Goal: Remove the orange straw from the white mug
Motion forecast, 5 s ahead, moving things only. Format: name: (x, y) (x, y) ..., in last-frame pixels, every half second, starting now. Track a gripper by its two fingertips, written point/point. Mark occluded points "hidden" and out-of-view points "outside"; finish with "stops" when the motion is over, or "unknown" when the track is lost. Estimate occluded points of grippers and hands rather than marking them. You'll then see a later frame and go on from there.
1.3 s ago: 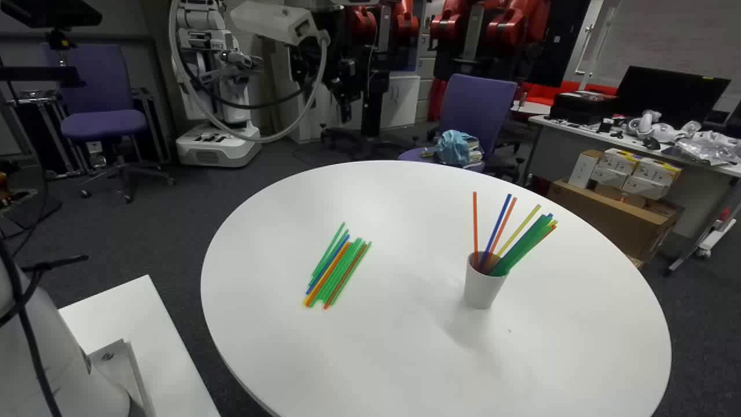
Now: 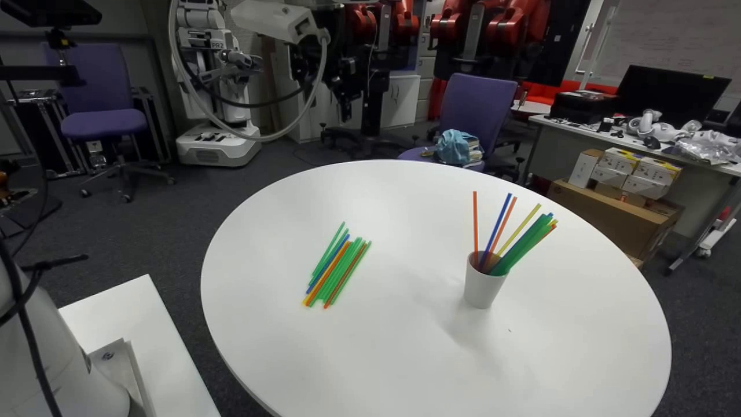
orange straw: (476, 243) (476, 243) (476, 243) (476, 243) (476, 243) (476, 243) (476, 243) (476, 243) (476, 243) (477, 242) (480, 203)
gripper: (344, 124)/(313, 108) (359, 133)/(328, 121) (403, 149)/(373, 146) (452, 142)/(421, 145) (454, 146)/(423, 148) (466, 165)/(433, 167) (490, 181)/(456, 183) (495, 190)/(461, 191) (490, 198)/(469, 198) (483, 203)/(481, 203) (486, 173)/(485, 173)

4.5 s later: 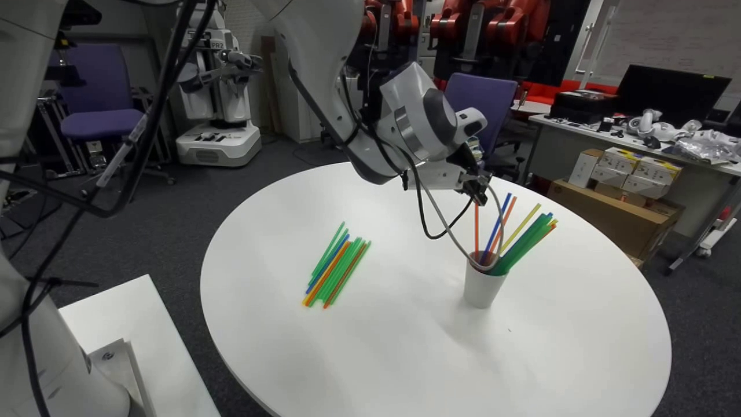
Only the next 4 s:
orange straw: (477, 244) (479, 206) (457, 190) (416, 218) (391, 249) (385, 253) (402, 277) (416, 286) (425, 287)
gripper: (483, 203)/(480, 203) (485, 177)/(484, 177) (470, 130)/(469, 130) (433, 173)/(433, 173) (409, 206)/(409, 206) (400, 214)/(400, 214) (402, 211)/(392, 207) (426, 207)/(404, 197) (467, 196)/(442, 188)

